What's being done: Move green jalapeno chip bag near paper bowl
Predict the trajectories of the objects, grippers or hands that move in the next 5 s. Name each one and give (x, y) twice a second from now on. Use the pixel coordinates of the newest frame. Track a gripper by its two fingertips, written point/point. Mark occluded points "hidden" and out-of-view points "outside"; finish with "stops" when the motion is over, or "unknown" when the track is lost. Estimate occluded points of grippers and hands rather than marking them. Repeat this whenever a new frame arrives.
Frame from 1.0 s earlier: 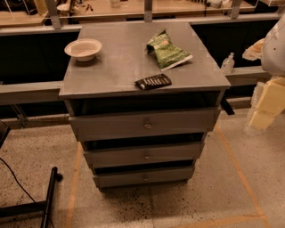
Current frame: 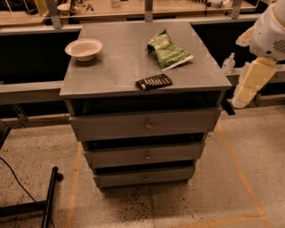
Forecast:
green jalapeno chip bag: (167, 51) (167, 51) (167, 51) (167, 51) (167, 51) (167, 51) (169, 49) (170, 45) (171, 37) (156, 29) (142, 20)
robot gripper: (238, 105)/(238, 42) (219, 89)/(220, 43) (200, 72)/(202, 45) (182, 61)/(186, 45) (168, 62)/(173, 44) (159, 62)/(164, 43) (162, 61)/(166, 42) (166, 56)/(168, 38) (168, 49)/(171, 30) (153, 42)/(157, 24) (138, 33)/(143, 15)

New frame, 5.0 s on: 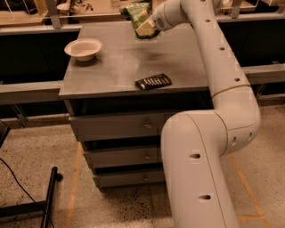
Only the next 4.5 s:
green jalapeno chip bag: (142, 20) (130, 21) (122, 27) (119, 35) (118, 35) (118, 38) (118, 42) stops
robot gripper: (138, 33)/(143, 15) (126, 34)/(131, 15) (118, 39)/(122, 21) (114, 46)/(118, 28) (113, 47)/(117, 28) (112, 48)/(116, 30) (111, 49)/(114, 33) (108, 50)/(112, 36) (115, 40)/(119, 28) (127, 27)/(131, 19)

